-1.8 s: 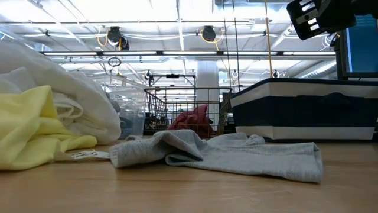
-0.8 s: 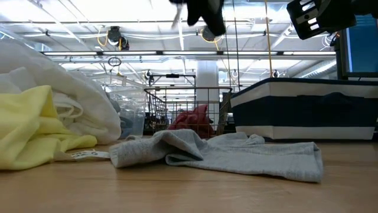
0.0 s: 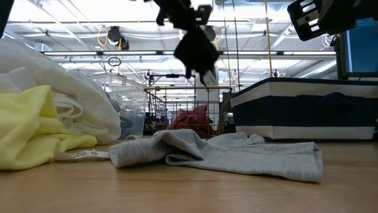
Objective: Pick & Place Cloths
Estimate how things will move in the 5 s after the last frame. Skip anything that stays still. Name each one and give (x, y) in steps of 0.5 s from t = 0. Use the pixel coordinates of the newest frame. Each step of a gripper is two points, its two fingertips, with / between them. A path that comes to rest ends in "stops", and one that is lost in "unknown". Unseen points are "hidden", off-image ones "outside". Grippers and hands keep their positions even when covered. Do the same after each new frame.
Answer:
black cloth: (197, 53) (191, 91) (193, 116) (193, 118) stops
robot's left gripper: (195, 31)/(195, 31) (192, 72)/(192, 72) (195, 101)/(195, 101) (198, 107)/(200, 107) (195, 101)/(205, 102) (189, 72)/(200, 68) (196, 46)/(200, 32) (186, 19)/outside (181, 36)/(177, 7) (182, 83)/(181, 71) (182, 126)/(183, 134)

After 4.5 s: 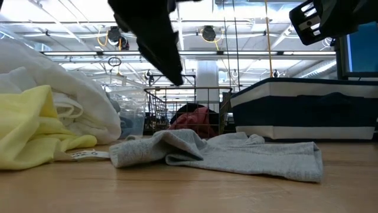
grey cloth with tag: (217, 154) (222, 154) (227, 154) (229, 154) (237, 157) (233, 145) (211, 82) (200, 25) (195, 18) (191, 22) (188, 30)
robot's left gripper: (182, 83)/(181, 71) (182, 126)/(183, 134) (183, 146)/(186, 159) (183, 156)/(182, 162) (200, 157)/(200, 158) (189, 137)/(188, 137) (188, 33)/(188, 33) outside outside outside (177, 1)/(177, 1)

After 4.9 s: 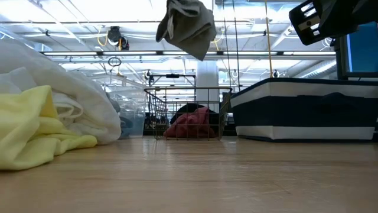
grey cloth with tag: (188, 25) (189, 50) (190, 74) (188, 94) (185, 115) stops
robot's left gripper: outside (176, 16)/(177, 16) (186, 53)/(186, 53) (187, 91)/(187, 91) (189, 111)/(189, 111) (189, 109)/(197, 108) (186, 74)/(197, 64) (173, 35)/(182, 16) (125, 22)/outside (71, 23)/outside (49, 34)/(47, 16)

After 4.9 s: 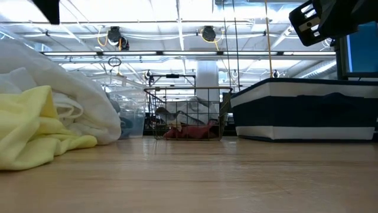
white lace-trimmed cloth: (46, 98) (47, 105) (48, 112) (49, 110) (65, 76) (97, 30) (153, 5) (182, 0) (199, 1) (211, 7) (213, 23)
robot's left gripper: (56, 25)/(55, 2) (21, 84)/(20, 86) (15, 129)/(16, 135) (22, 122)/(22, 123) (51, 58)/(50, 57) outside outside outside outside outside outside
robot's right gripper: (352, 25)/(323, 38) (351, 26)/(322, 38) (351, 26)/(322, 38) (350, 24)/(321, 37) (351, 24)/(322, 37) (351, 24)/(322, 37) outside outside outside outside outside

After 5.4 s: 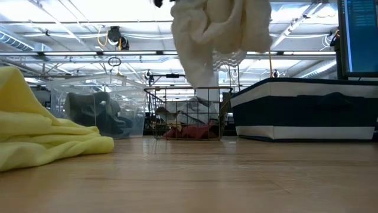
white lace-trimmed cloth: (219, 30) (230, 38) (237, 36) (244, 35) (251, 33) (268, 31) (280, 35) (280, 50) (279, 60) hidden hidden
robot's left gripper: outside (219, 5)/(222, 2) (219, 7)/(222, 5) (215, 11)/(223, 4) outside outside (174, 2)/outside (174, 3)/outside (173, 1)/outside stops
robot's right gripper: outside (217, 16)/(223, 7) (217, 18)/(219, 15) (221, 19)/(222, 18) (241, 0)/outside outside (269, 10)/(271, 8) (269, 24)/(270, 23) (270, 49)/(271, 48) (278, 83)/(280, 81) (281, 100)/(284, 98)

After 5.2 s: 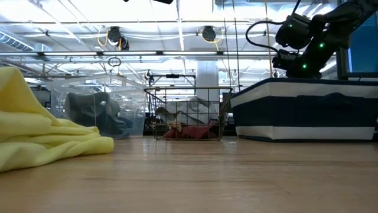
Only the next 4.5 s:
yellow cloth: (28, 129) (28, 129) (28, 129) (28, 129) (28, 129) (28, 129) (28, 130) (27, 131) (49, 131) (84, 119)
robot's left gripper: outside (165, 3)/outside (130, 36)/(128, 15) (86, 33)/outside (5, 64)/outside outside outside outside outside (101, 130)/(100, 131)
robot's right gripper: (280, 103)/(285, 100) (267, 97)/(276, 95) (264, 80)/(274, 80) (258, 49)/(265, 57) stops

